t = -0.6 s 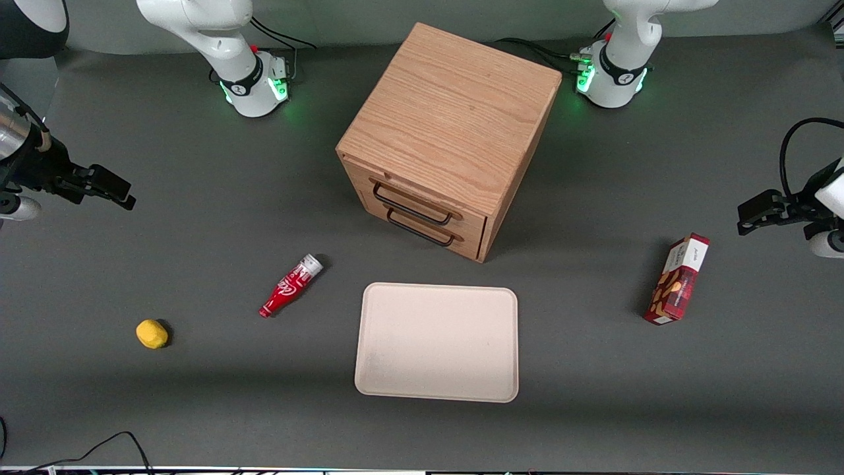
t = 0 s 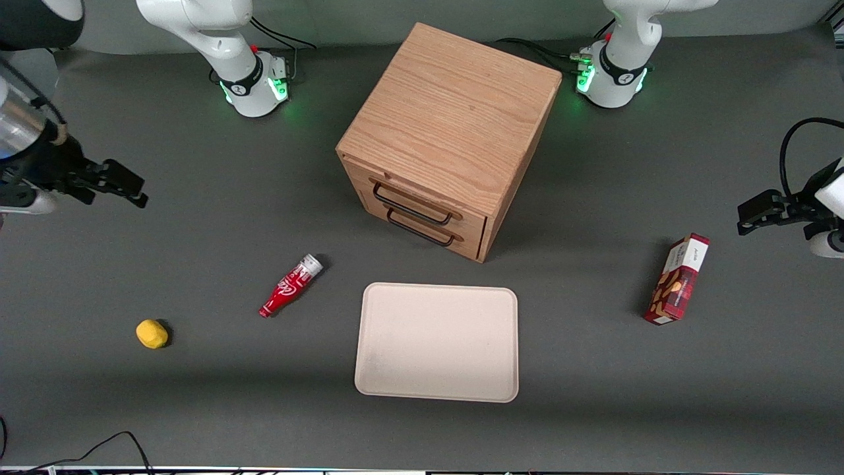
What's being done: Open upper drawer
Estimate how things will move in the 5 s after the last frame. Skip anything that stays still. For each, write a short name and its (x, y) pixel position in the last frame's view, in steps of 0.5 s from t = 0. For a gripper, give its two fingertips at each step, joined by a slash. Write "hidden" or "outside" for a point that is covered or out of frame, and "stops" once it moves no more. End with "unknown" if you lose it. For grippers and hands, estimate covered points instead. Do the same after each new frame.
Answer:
wooden upper drawer with black handle: (442, 149) (442, 149) (442, 149) (442, 149) (442, 149) (442, 149) (440, 152) (437, 157) (424, 181) (408, 207) (393, 234)
gripper: (95, 201)/(144, 204) (242, 202)/(291, 184) (330, 204)/(370, 173) (357, 225)/(384, 187) (378, 243)/(399, 205) (385, 243)/(406, 205) (386, 251)/(407, 213) (386, 256)/(406, 218) (369, 275)/(389, 237) (334, 316)/(356, 276) (313, 340)/(338, 300)

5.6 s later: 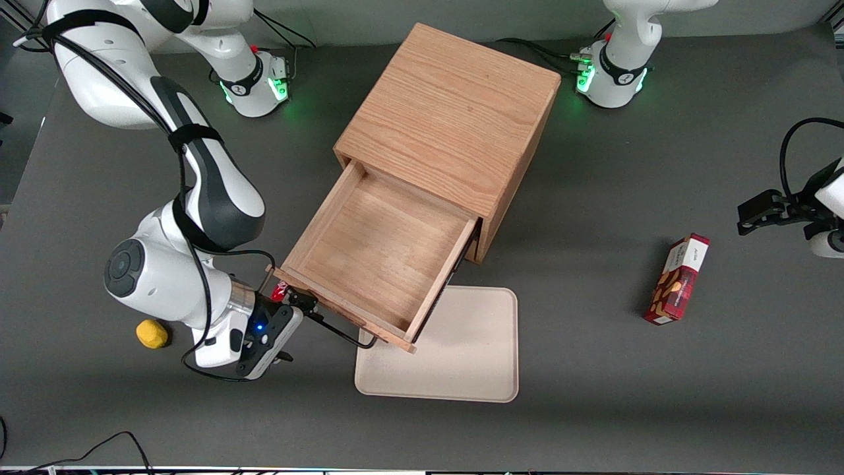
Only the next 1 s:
gripper: (292, 357)/(320, 320) (274, 375)/(308, 334) (229, 362)/(273, 324)

